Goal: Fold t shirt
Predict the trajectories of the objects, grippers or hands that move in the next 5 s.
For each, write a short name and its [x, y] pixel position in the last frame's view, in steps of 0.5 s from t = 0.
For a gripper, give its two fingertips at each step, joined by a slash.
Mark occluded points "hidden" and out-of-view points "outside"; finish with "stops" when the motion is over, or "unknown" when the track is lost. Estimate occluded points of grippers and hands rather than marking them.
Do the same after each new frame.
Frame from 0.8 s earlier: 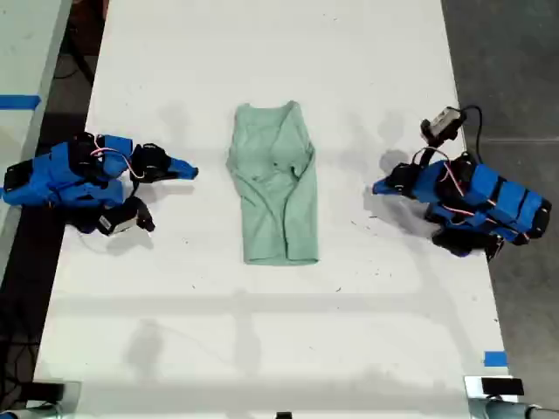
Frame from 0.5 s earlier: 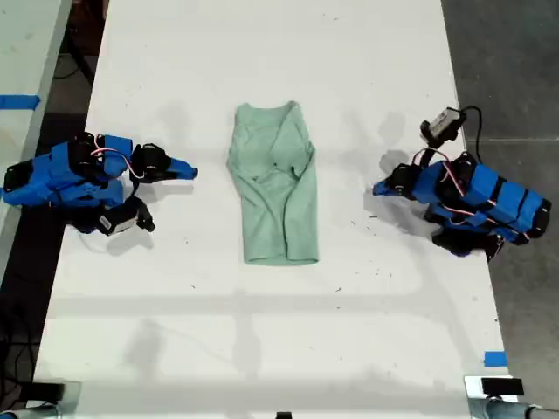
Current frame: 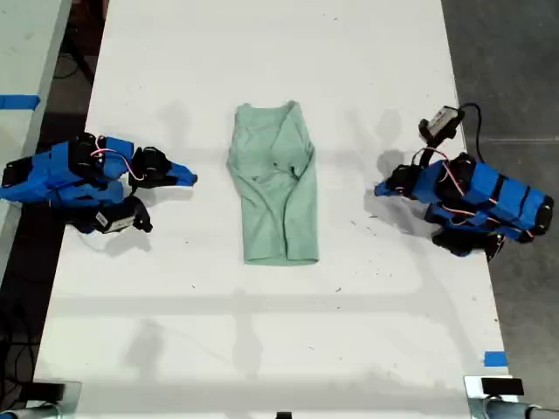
mint green t-shirt: [274, 182] [274, 182] [274, 182] [269, 196] [264, 209] [265, 171] stops
robot's left gripper: [196, 180]/[196, 180] [233, 227]/[233, 227] [259, 251]/[272, 253] [260, 257]/[261, 257] [243, 280]/[243, 280] [248, 178]/[249, 178] [238, 132]/[256, 127] [173, 62]/[174, 61] [167, 171]/[167, 171] [182, 228]/[182, 228] [193, 200]/[194, 200]
robot's right gripper: [377, 189]/[377, 189] [336, 209]/[337, 209] [317, 247]/[331, 244] [305, 256]/[308, 255] [292, 277]/[294, 277] [282, 157]/[284, 157] [294, 121]/[310, 125] [352, 93]/[355, 94] [384, 166]/[385, 167] [378, 209]/[379, 209] [374, 213]/[383, 215]

